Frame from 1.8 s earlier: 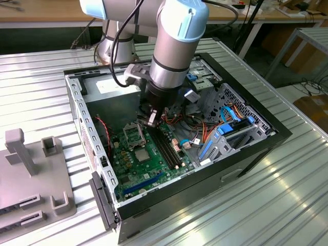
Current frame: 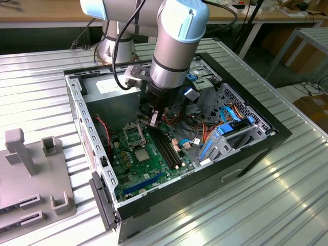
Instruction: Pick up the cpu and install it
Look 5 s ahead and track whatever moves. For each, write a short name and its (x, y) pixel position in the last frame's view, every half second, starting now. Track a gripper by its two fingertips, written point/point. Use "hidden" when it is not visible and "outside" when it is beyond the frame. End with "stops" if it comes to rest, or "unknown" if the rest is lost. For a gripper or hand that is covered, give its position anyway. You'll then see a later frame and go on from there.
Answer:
gripper: (151, 130)/(151, 130) (151, 130)/(151, 130) (151, 130)/(151, 130) (151, 130)/(151, 130) (150, 129)/(150, 129) (149, 126)/(149, 127) (148, 126)/(148, 126) (147, 125)/(147, 125) stops

